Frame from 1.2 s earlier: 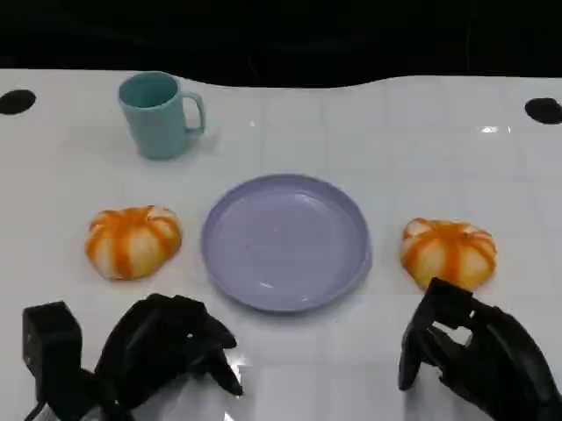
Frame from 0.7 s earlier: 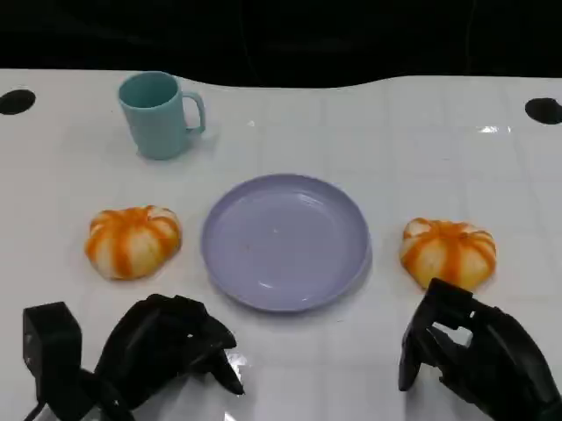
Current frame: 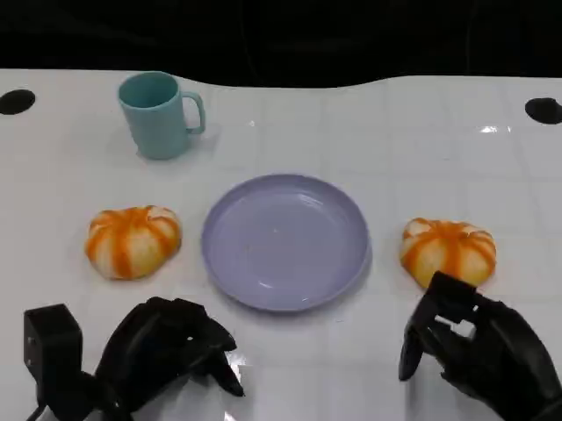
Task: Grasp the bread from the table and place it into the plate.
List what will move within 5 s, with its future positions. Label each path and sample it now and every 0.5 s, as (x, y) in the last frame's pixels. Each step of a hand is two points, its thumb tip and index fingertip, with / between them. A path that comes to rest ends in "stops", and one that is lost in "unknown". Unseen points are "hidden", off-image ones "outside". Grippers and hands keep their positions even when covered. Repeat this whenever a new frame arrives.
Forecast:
orange striped bread roll: (449, 254) (449, 254) (449, 254) (449, 254) (446, 254) (444, 254) (441, 253) (437, 244) (422, 215) (387, 177) (318, 210)
right black robot hand: (413, 325)/(403, 379) (427, 313)/(391, 252) (434, 310)/(399, 233) (440, 307)/(408, 215) (436, 301)/(408, 214) (429, 295)/(406, 218) (421, 289)/(405, 221) (415, 281)/(402, 225) (401, 254)/(392, 201) (371, 216)/(358, 165) (311, 248)/(288, 201)

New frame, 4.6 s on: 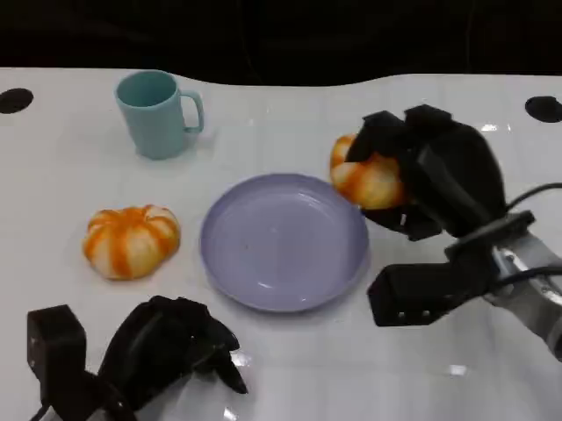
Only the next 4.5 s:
orange striped bread roll: (376, 172) (304, 219) (292, 241) (265, 274) stops
left black robot hand: (245, 392)/(238, 346) (247, 396)/(240, 352) (248, 400)/(241, 355) (249, 402)/(243, 357) (249, 404)/(243, 358) (251, 403)/(245, 358) (253, 403)/(247, 358) (252, 401)/(244, 355) (252, 396)/(238, 347) (251, 389)/(234, 339)
right black robot hand: (362, 211)/(346, 160) (299, 257)/(273, 211) (293, 282)/(256, 225) (289, 277)/(244, 196) (310, 282)/(269, 203) (355, 293)/(332, 253) (402, 316)/(401, 334) (421, 339)/(421, 384) (424, 347)/(418, 400) (424, 343)/(416, 398)

